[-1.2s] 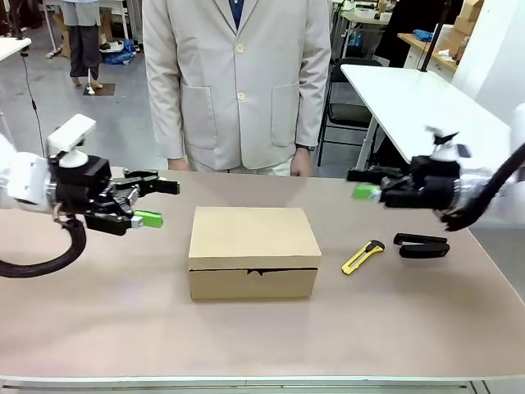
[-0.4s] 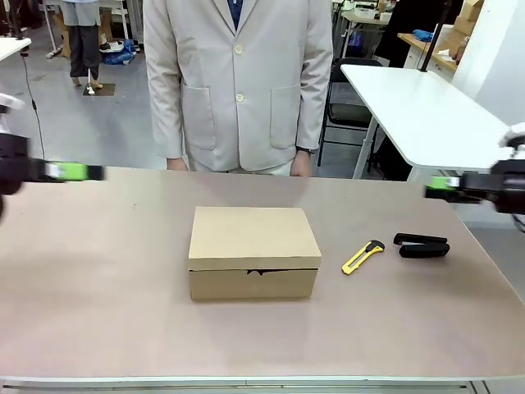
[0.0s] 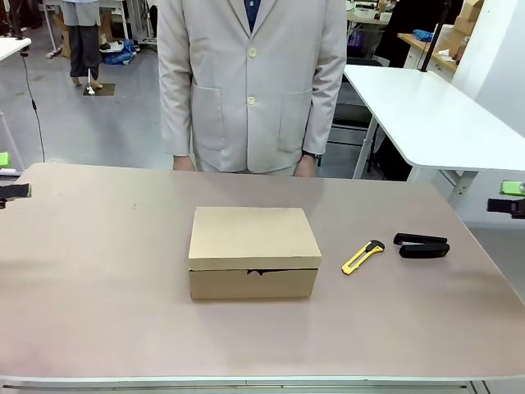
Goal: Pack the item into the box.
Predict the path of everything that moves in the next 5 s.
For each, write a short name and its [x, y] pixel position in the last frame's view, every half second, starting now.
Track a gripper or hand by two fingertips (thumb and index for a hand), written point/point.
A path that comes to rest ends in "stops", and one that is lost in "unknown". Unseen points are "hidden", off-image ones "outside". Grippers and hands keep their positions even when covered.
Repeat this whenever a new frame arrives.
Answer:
brown cardboard box: [254, 253] [254, 253] [254, 253] [254, 248] [253, 240] [252, 232] [254, 229] [257, 227] stops
hand on the left: [194, 180]/[189, 190] [204, 179]/[199, 190] [190, 180]/[190, 205] [179, 184]/[188, 216] [171, 192]/[190, 224] [162, 200]/[192, 232] [180, 190]/[202, 216] [203, 177]/[214, 194] [213, 173]/[220, 187] [214, 176]/[220, 191] [215, 163]/[217, 175]
hand on the right: [296, 182]/[301, 194] [304, 183]/[308, 195] [323, 186]/[316, 210] [324, 183]/[313, 210] [314, 175]/[303, 199] [304, 167]/[293, 189] [294, 176]/[293, 193] [285, 189]/[295, 201] [283, 195]/[296, 203] [285, 197]/[297, 203] [286, 176]/[292, 183]
robot's left gripper: [9, 163]/[30, 188] [20, 159]/[41, 181] stops

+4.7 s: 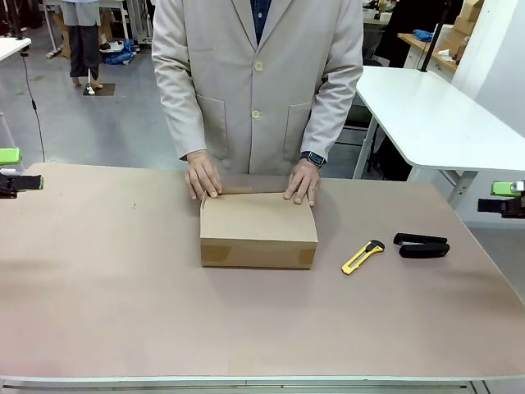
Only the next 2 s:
hand on the left: [215, 177]/[221, 192] [216, 153]/[215, 163] [207, 159]/[204, 169] [197, 173]/[192, 183] [190, 181]/[185, 191]
hand on the right: [285, 197]/[297, 203] [287, 162]/[289, 170] [290, 164]/[292, 174] [294, 176]/[298, 187] [296, 183]/[301, 195]

